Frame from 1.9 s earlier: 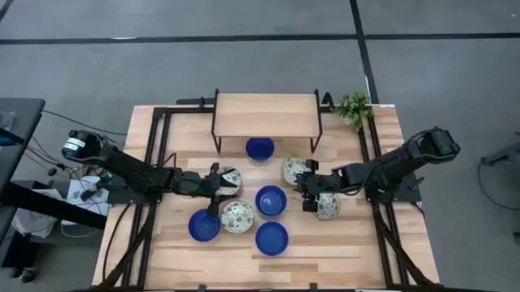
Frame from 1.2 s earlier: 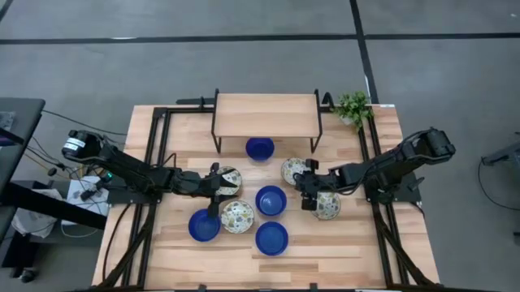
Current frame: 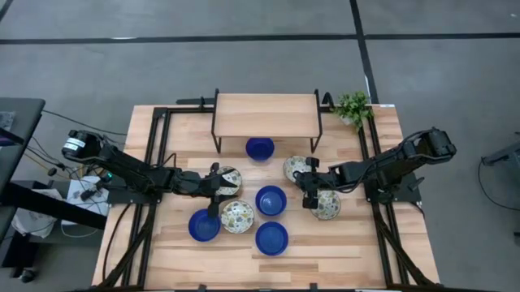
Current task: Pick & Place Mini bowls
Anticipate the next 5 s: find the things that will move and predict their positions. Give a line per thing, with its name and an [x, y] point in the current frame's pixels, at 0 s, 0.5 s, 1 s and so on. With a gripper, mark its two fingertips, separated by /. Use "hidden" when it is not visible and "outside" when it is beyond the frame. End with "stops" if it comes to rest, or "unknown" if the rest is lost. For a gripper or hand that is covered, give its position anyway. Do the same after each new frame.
floral patterned mini bowl: [298, 170] [297, 171] [295, 168] [293, 142] [296, 120] [300, 107] stops
robot's right gripper: [297, 183]/[297, 182] [296, 185]/[296, 185] [296, 183]/[296, 183] [291, 162]/[291, 162] [295, 129]/[295, 129] [295, 121]/[295, 121] [293, 122]/[293, 122] [293, 126]/[294, 122] [293, 127]/[296, 119] [291, 131]/[293, 123] [292, 177]/[293, 170]

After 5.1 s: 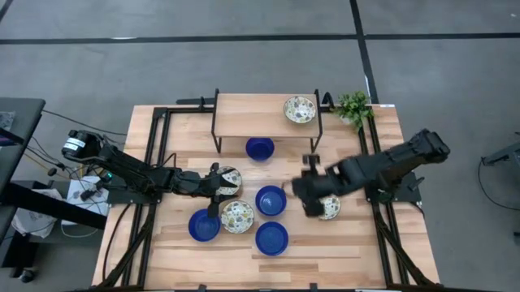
floral patterned mini bowl: [324, 204] [324, 204] [324, 204] [324, 204] [324, 204] [325, 202] [324, 204] [323, 205] [321, 206] [320, 207] [314, 208]
robot's right gripper: [299, 190]/[299, 183] [324, 216]/[323, 209] [331, 192]/[333, 186] [332, 186]/[335, 182] [331, 192]/[333, 187] [332, 194]/[334, 189] [328, 198]/[330, 193] [328, 197]/[330, 192] [328, 196]/[328, 195] [324, 195]/[324, 195] [316, 196]/[316, 196]

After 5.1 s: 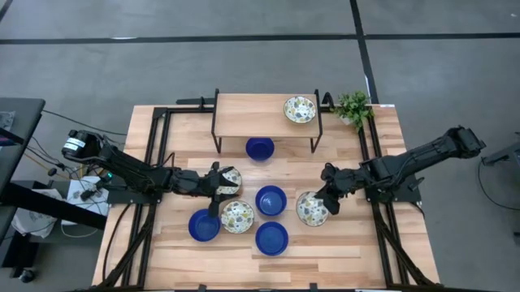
floral patterned mini bowl: [312, 208] [305, 195] [301, 204] [293, 209] [292, 212] stops
robot's left gripper: [240, 186]/[240, 195] [259, 192]/[257, 201] [275, 204]/[273, 212] [274, 209]/[271, 216] [274, 208]/[272, 215] [275, 216]/[272, 221] [277, 214]/[274, 220] [277, 214]/[273, 221] [281, 212]/[277, 219] stops
robot's right gripper: [315, 196]/[315, 196] [309, 183]/[309, 183] [304, 191]/[304, 190] [296, 196]/[296, 196] [294, 200]/[294, 200] stops

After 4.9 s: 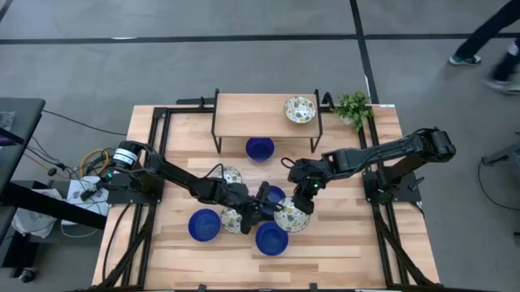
floral patterned mini bowl: [292, 214] [291, 214] [291, 212] [290, 212] [288, 211] [286, 208] [287, 208] [286, 209] [285, 213] [284, 221] [284, 222]
robot's left gripper: [280, 212]/[276, 219] [279, 215]/[276, 221] [278, 219]/[278, 220] [278, 219]/[278, 219] [278, 219]/[277, 219] [276, 218]/[275, 218] [275, 219]/[275, 219] [274, 221]/[274, 221] [273, 224]/[272, 224] [270, 230]/[270, 230] [269, 231]/[269, 231]
robot's right gripper: [293, 201]/[293, 200] [289, 199]/[290, 199] [289, 200]/[289, 199] [290, 200]/[290, 199] [290, 201]/[290, 197] [290, 199]/[290, 195] [293, 193]/[293, 189] [307, 207]/[305, 202] [309, 215]/[307, 211] [305, 223]/[302, 218] [297, 230]/[294, 225]

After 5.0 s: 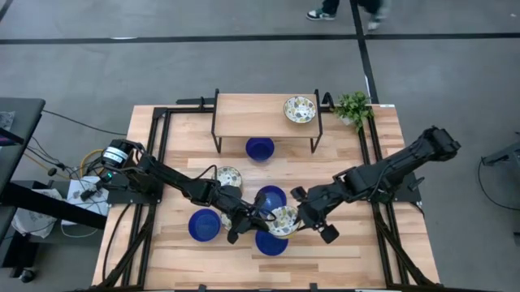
floral patterned mini bowl: [284, 222] [284, 222] [284, 222] [287, 222] [287, 217] [285, 198] [294, 166] [305, 131] [309, 101] [303, 102] [302, 102]
robot's left gripper: [269, 231]/[269, 231] [269, 231]/[269, 231] [269, 231]/[269, 231] [272, 228]/[271, 228] [273, 227]/[271, 230] [268, 202]/[266, 212] [251, 191]/[251, 199] [248, 180]/[249, 185] [248, 183]/[249, 188] stops
robot's right gripper: [297, 230]/[294, 225] [297, 231]/[294, 227] [297, 231]/[294, 227] [298, 229]/[298, 229] [298, 228]/[298, 228] [295, 209]/[295, 209] [299, 178]/[299, 178] [304, 146]/[304, 146] [304, 114]/[304, 114] [299, 115]/[299, 115] [299, 115]/[299, 115]

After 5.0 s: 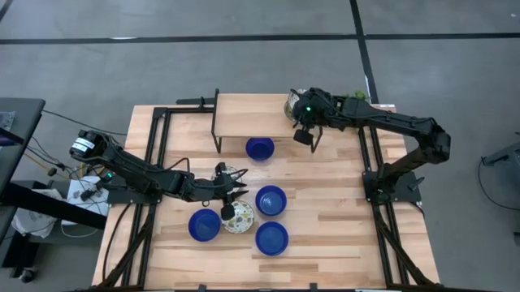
robot's right gripper: [299, 115]/[299, 115] [298, 119]/[298, 119] [297, 120]/[298, 119] [300, 122]/[300, 121] [299, 125]/[300, 120] [298, 127]/[301, 117] [305, 111]/[309, 104] [316, 107]/[318, 103] [315, 118]/[316, 116] [310, 114]/[310, 113] [297, 110]/[297, 110]

